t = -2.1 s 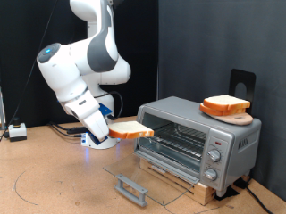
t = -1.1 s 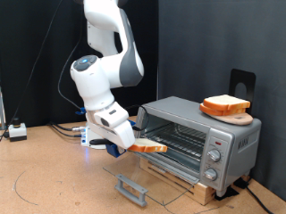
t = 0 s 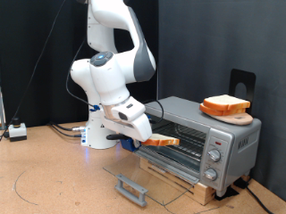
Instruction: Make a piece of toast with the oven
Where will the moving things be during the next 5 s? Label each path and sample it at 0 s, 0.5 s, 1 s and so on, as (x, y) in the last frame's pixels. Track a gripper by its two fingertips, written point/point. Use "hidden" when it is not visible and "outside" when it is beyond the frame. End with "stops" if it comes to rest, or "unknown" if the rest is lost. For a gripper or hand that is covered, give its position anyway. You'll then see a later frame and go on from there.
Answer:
slice of bread: (159, 140) (157, 141) (156, 142) (160, 139) (164, 136) (167, 135) (166, 137) (167, 139) (168, 141) stops
black fork with blue grip block: (132, 142) (128, 145) (126, 147) (131, 143) (136, 139) (138, 137) (136, 139) (134, 141) (130, 145) (125, 147) (121, 150)
gripper: (135, 146)/(126, 142) (137, 145)/(128, 141) (125, 153)/(117, 149) (125, 151)/(117, 147) (133, 145)/(125, 141) (146, 138)/(137, 135) (148, 137)/(140, 133) (134, 148)/(128, 142) (129, 153)/(123, 147) (129, 152)/(122, 146) (123, 156)/(116, 150)

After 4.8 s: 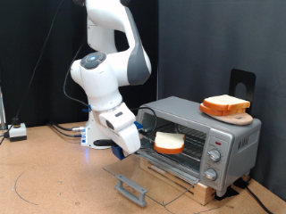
slice of bread: (169, 143) (169, 143) (172, 142) (175, 140) (178, 139) (178, 139) (178, 139) (180, 138) (181, 138) stops
black fork with blue grip block: (122, 148) (121, 152) (126, 150) (130, 147) (134, 143) (134, 142) (131, 141) (133, 141) (136, 142) (136, 143) (130, 141)
gripper: (125, 154)/(118, 148) (124, 158)/(116, 152) (129, 155)/(122, 149) (133, 153)/(125, 147) (137, 147)/(129, 141) (137, 147)/(129, 141) (132, 145)/(125, 140) (133, 147)/(125, 141) (135, 148)/(128, 142) (140, 148)/(133, 142) (138, 146)/(131, 141)

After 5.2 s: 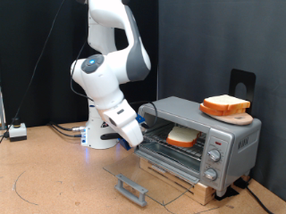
black fork with blue grip block: (127, 140) (126, 124) (126, 108) (127, 95) (138, 92) (157, 90) (168, 90) (170, 96) (171, 100) stops
gripper: (131, 145)/(125, 139) (121, 141)/(115, 135) (127, 118)/(120, 114) (129, 96)/(121, 94) (144, 93)/(134, 92) (163, 90)/(153, 90) (174, 89)/(164, 88) (174, 96)/(165, 95) (179, 97)/(163, 95) (182, 82)/(163, 84) (178, 75)/(158, 78)

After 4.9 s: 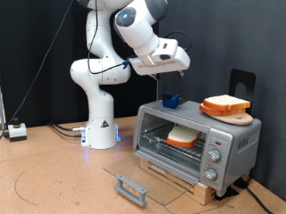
gripper: (179, 76)/(160, 78) (165, 81)/(149, 82) (143, 88)/(131, 88) (127, 91)/(115, 90) (109, 114)/(111, 104) (106, 121)/(109, 104) (95, 139)/(106, 117) (95, 144)/(110, 123) (88, 163)/(103, 142) (94, 172)/(108, 152) (109, 170)/(119, 149)

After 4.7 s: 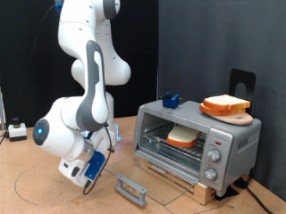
glass oven door with gray handle: (149, 177) (149, 175) (150, 169) (152, 160) (155, 155) (158, 151) (163, 147) (167, 142) (169, 140) stops
gripper: (99, 173)/(112, 153) (112, 168)/(122, 147) (114, 155)/(122, 134) (114, 140)/(120, 118) (117, 132)/(123, 111) (119, 132)/(125, 111) (125, 126)/(129, 105) (135, 127)/(139, 106) (138, 127)/(142, 107) (127, 130)/(133, 108) (124, 128)/(130, 105)

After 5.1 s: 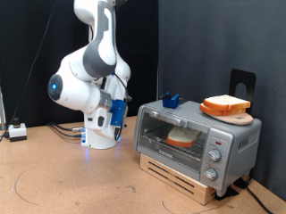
gripper: (125, 125)/(130, 102) (121, 112)/(126, 88) (120, 113)/(126, 89) (132, 121)/(134, 95) (136, 134)/(139, 107) (145, 149)/(147, 121) (149, 151)/(149, 123) (161, 168)/(162, 140) (177, 184)/(179, 155) (180, 184)/(181, 156) (188, 185)/(188, 158)

